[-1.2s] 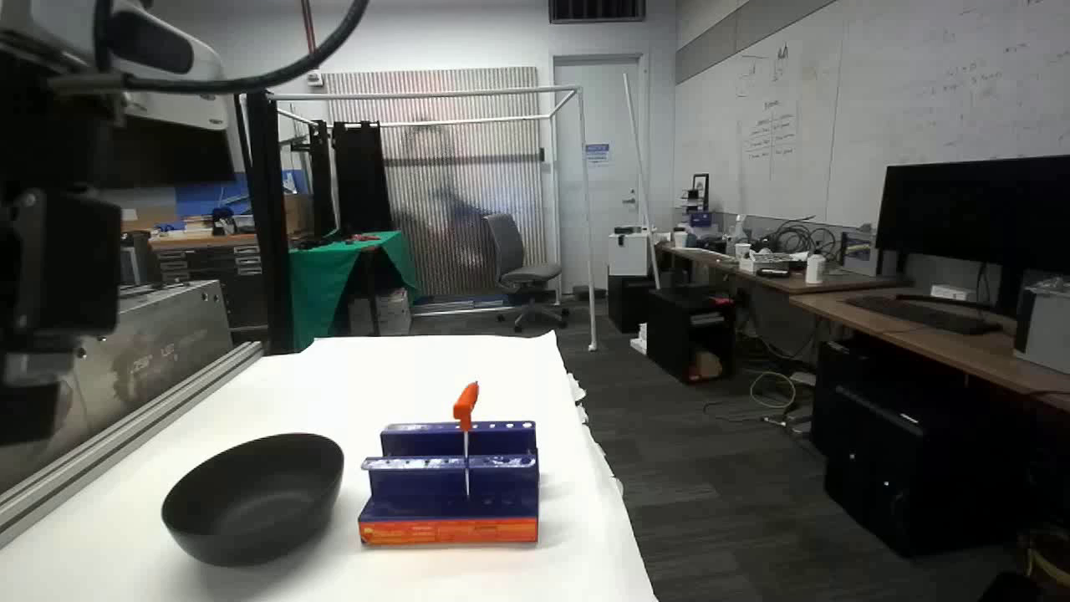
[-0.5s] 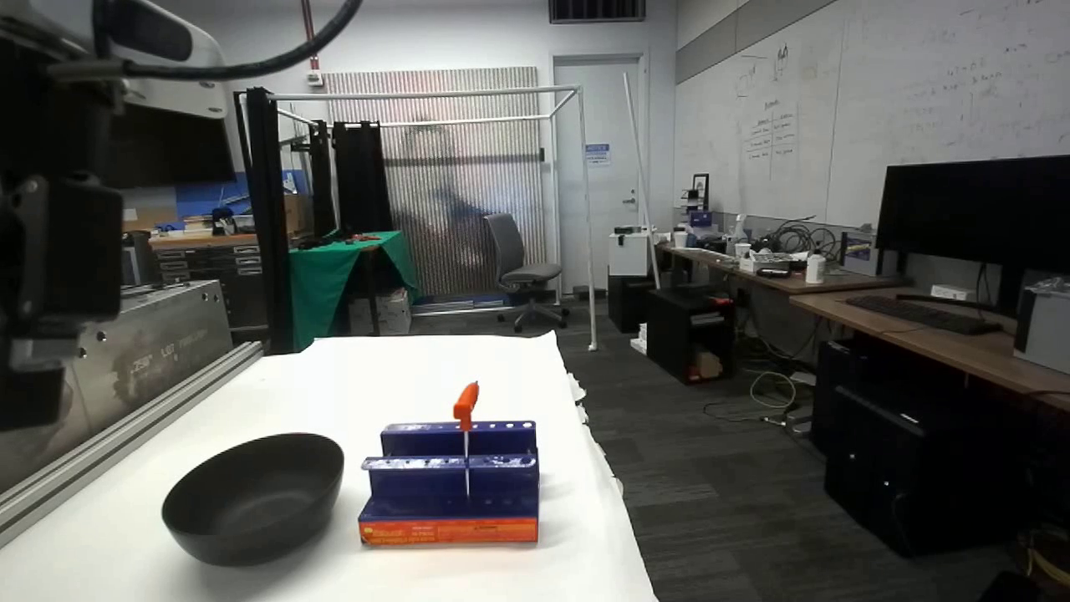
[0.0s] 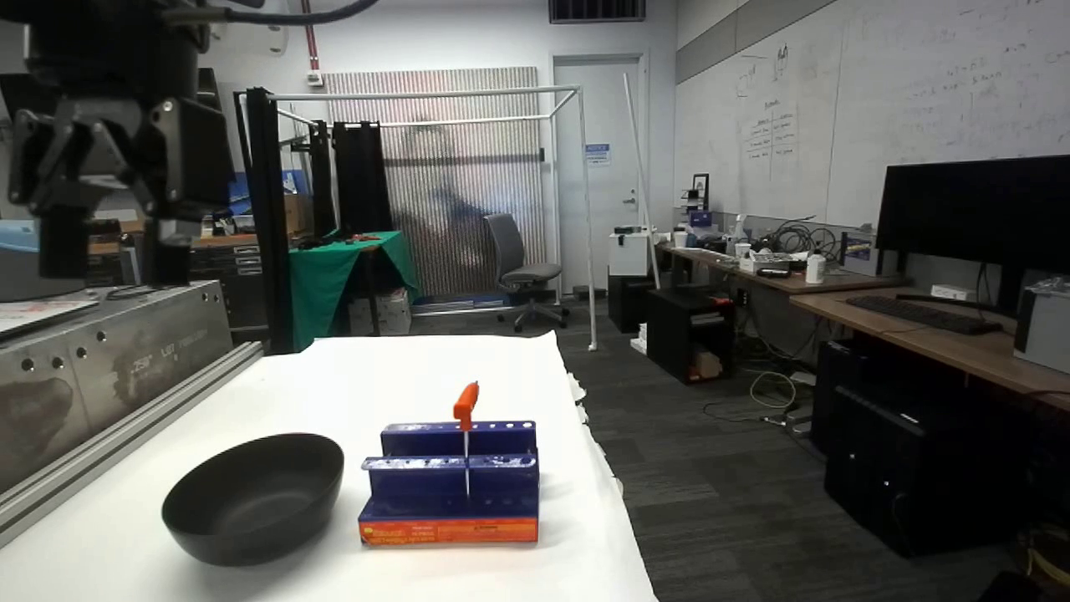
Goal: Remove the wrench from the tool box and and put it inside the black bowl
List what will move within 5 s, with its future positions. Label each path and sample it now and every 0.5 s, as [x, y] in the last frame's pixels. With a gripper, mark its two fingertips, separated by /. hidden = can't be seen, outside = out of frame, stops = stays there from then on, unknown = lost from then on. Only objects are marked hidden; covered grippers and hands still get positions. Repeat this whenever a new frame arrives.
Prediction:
orange T-handle hex wrench: [466, 433] [466, 433] [466, 433] [466, 433] [466, 433] [461, 435] [451, 433] [434, 400] [352, 309] [302, 337] [288, 402]
gripper: [165, 287]/[70, 281] [320, 285]/[246, 278] [435, 350]/[370, 334] [476, 393]/[415, 374] [488, 404]/[429, 385] [474, 410]/[443, 399] [472, 412]/[459, 407] [458, 370]/[445, 365] [378, 255]/[365, 250] [336, 304]/[326, 294] [319, 394]/[309, 382]

